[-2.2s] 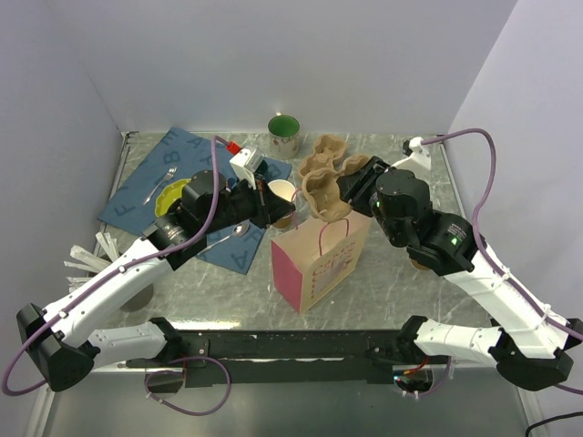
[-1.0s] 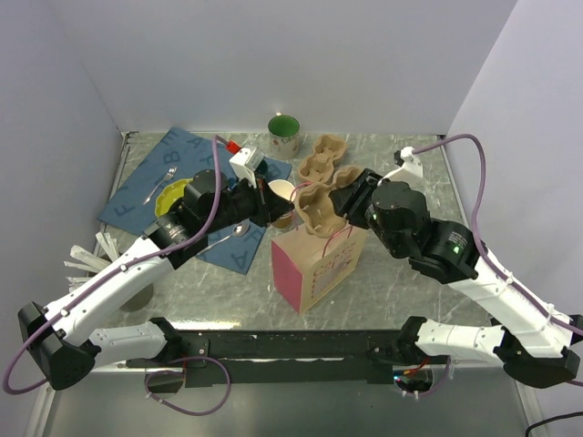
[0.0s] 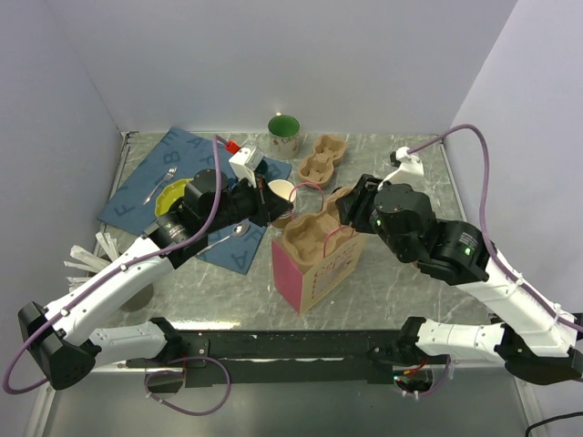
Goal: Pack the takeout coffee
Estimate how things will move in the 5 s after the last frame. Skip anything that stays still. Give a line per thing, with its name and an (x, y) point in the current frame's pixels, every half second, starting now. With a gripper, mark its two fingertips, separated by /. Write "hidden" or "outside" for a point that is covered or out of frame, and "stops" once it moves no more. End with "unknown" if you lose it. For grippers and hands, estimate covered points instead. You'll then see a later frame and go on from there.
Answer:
brown pulp cup carrier: (321, 227) (323, 227) (323, 227) (321, 230) (320, 232) (322, 230) (325, 227) (327, 226) (330, 225) (335, 223) (335, 229)
robot's right gripper: (339, 200)/(355, 202) (358, 198)/(379, 196) (352, 203)/(372, 195) (353, 203)/(356, 201) (357, 206)/(358, 206) (360, 203)/(361, 202) (365, 200)/(365, 199) (367, 195)/(368, 195) (370, 190)/(370, 190) (374, 186)/(374, 186) (366, 188)/(366, 188)

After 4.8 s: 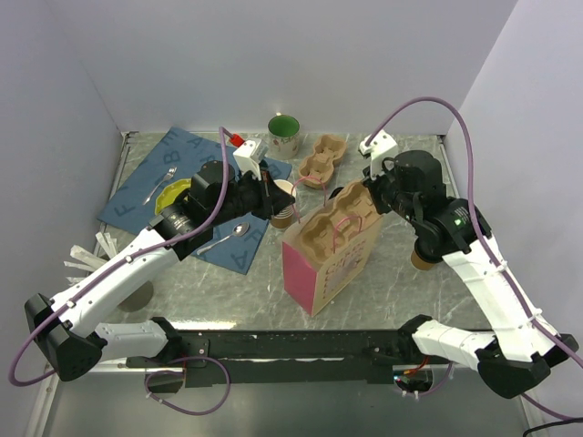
brown pulp cup carrier: (337, 225) (332, 237) (332, 245) (332, 247) (332, 248) (332, 249) (330, 250) (324, 252) (319, 254) (326, 260) (315, 279)
pink and tan paper bag: (328, 255) (328, 254) (328, 255) (329, 255) (329, 254) (329, 254) (328, 254) (325, 255) (322, 255) (327, 256) (315, 277)
robot's left gripper: (293, 199)/(293, 199) (294, 199)/(294, 199) (294, 199)/(294, 199) (295, 199)/(295, 199) (280, 195)/(299, 201) (259, 216)/(280, 219) (256, 224)/(280, 223) (255, 224)/(278, 220) (265, 243)/(286, 239) (282, 235)/(282, 235) (277, 228)/(277, 228)
robot's right gripper: (372, 187)/(372, 187) (352, 203)/(352, 203) (355, 216)/(355, 216) (352, 219)/(356, 218) (344, 188)/(358, 184) (359, 204)/(374, 198) (364, 221)/(364, 221) (370, 229)/(370, 229) (368, 230)/(368, 230) (357, 226)/(371, 227) (369, 205)/(386, 203)

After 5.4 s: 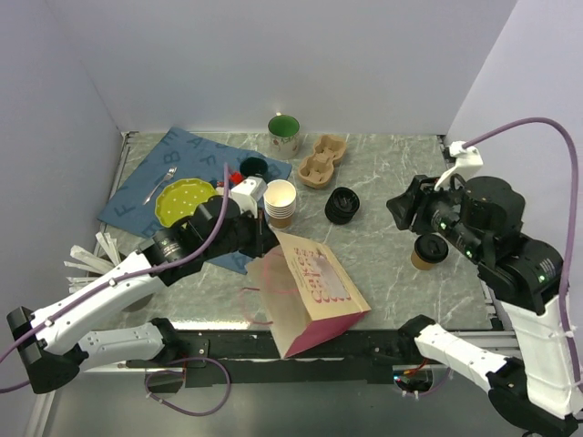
brown pulp cup carrier: (307, 294) (289, 291) (303, 278) (304, 277) (303, 276) (303, 275) (305, 275) (333, 265) (343, 256) (338, 244) (337, 232)
pink and tan paper bag: (305, 293) (285, 286) (302, 270) (304, 266) (303, 266) (303, 265) (303, 265) (326, 255) (335, 247) (328, 240) (324, 236)
robot's left gripper: (279, 240)/(279, 240) (266, 229)/(266, 229) (254, 229)/(273, 229) (247, 220)/(271, 222) (256, 223)/(277, 225) (256, 225)/(271, 227) (259, 227)/(270, 229) (274, 232)/(274, 232) (275, 249)/(277, 249) (272, 242)/(272, 242) (272, 256)/(277, 254)
robot's right gripper: (387, 200)/(405, 198) (367, 219)/(383, 217) (362, 240)/(375, 241) (358, 269)/(370, 273) (336, 263)/(351, 269) (341, 252)/(357, 261) (348, 267)/(352, 269) (357, 213)/(357, 213) (348, 214)/(348, 214) (346, 177)/(346, 177) (339, 202)/(339, 202)

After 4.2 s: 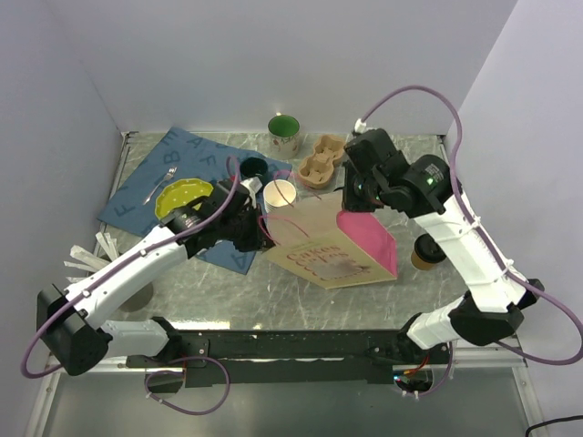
brown pulp cup carrier: (339, 250) (338, 239) (331, 236) (326, 247) (320, 249) (325, 243) (329, 240) (321, 249) (313, 252) (302, 237) (303, 240)
pink and tan paper bag: (331, 242) (326, 238) (318, 237) (311, 245) (312, 263) (318, 254) (312, 243) (308, 246) (304, 247) (302, 230) (302, 236)
robot's left gripper: (274, 247)/(274, 247) (274, 242)/(275, 242) (262, 245)/(277, 242) (244, 237)/(265, 234) (231, 234)/(252, 238) (232, 232)/(256, 238) (237, 232)/(261, 237) (246, 216)/(271, 220) (239, 236)/(263, 237) (261, 217)/(261, 217) (257, 223)/(257, 223)
robot's right gripper: (346, 204)/(346, 204) (347, 177)/(347, 177) (338, 200)/(338, 200) (344, 217)/(344, 217) (346, 224)/(346, 224) (345, 213)/(345, 213) (343, 215)/(343, 215) (345, 221)/(345, 221) (345, 227)/(345, 227) (348, 211)/(348, 211) (346, 215)/(346, 215)

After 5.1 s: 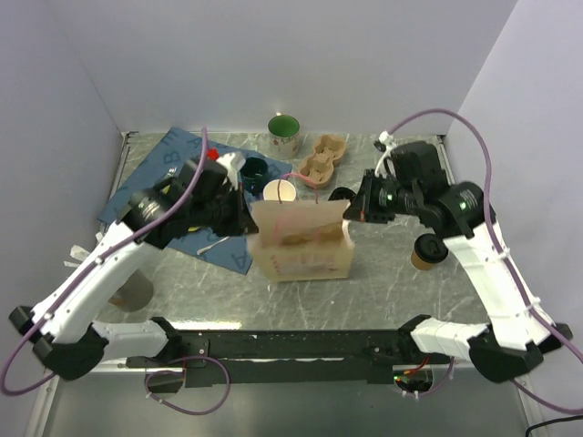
brown pulp cup carrier: (305, 243) (313, 246) (323, 245) (321, 251) (310, 248) (305, 233) (305, 230) (304, 230) (307, 237) (311, 249) (313, 254)
pink and tan paper bag: (302, 240) (304, 245) (312, 257) (318, 259) (313, 248) (306, 229) (304, 226) (304, 225) (305, 232) (307, 245) (307, 250)
robot's left gripper: (257, 229)/(257, 229) (261, 245)/(262, 245) (246, 240)/(263, 251) (239, 240)/(260, 252) (243, 231)/(267, 239) (246, 215)/(272, 221) (241, 209)/(270, 212) (259, 213)/(268, 213) (263, 222)/(263, 222) (262, 243)/(262, 243) (262, 244)/(262, 244)
robot's right gripper: (346, 215)/(346, 215) (347, 238)/(347, 238) (351, 224)/(351, 224) (349, 226)/(349, 226) (348, 226)/(361, 222) (357, 215)/(380, 212) (346, 202)/(368, 200) (341, 192)/(356, 190) (367, 187)/(395, 188) (363, 223)/(385, 227) (348, 249)/(366, 254)

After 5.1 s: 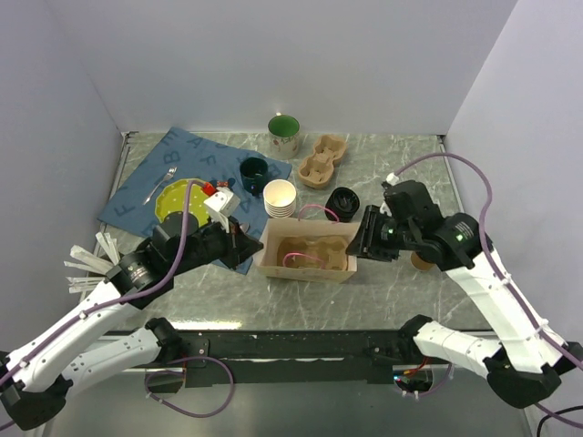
brown pulp cup carrier: (312, 254) (338, 228) (326, 229) (316, 247) (309, 248) (313, 237) (319, 236) (321, 246) (320, 256) stops
pink and tan paper bag: (307, 250) (325, 223) (311, 233) (307, 252) (307, 253) (311, 244) (312, 234) (316, 237) (322, 245) stops
robot's left gripper: (262, 244)/(262, 244) (265, 217)/(265, 217) (261, 225)/(264, 226) (243, 247)/(260, 251) (241, 245)/(262, 251) (227, 243)/(251, 249) (220, 241)/(245, 247) (215, 216)/(242, 220) (255, 208)/(283, 212) (277, 202)/(295, 205) (294, 201)/(294, 201)
robot's right gripper: (349, 250)/(358, 253) (361, 189)/(361, 189) (344, 220)/(344, 220) (349, 256)/(349, 256) (348, 238)/(348, 238) (345, 236)/(345, 236) (344, 234)/(344, 234) (350, 230)/(356, 232) (366, 217)/(384, 222) (367, 218)/(389, 218) (362, 216)/(384, 215)

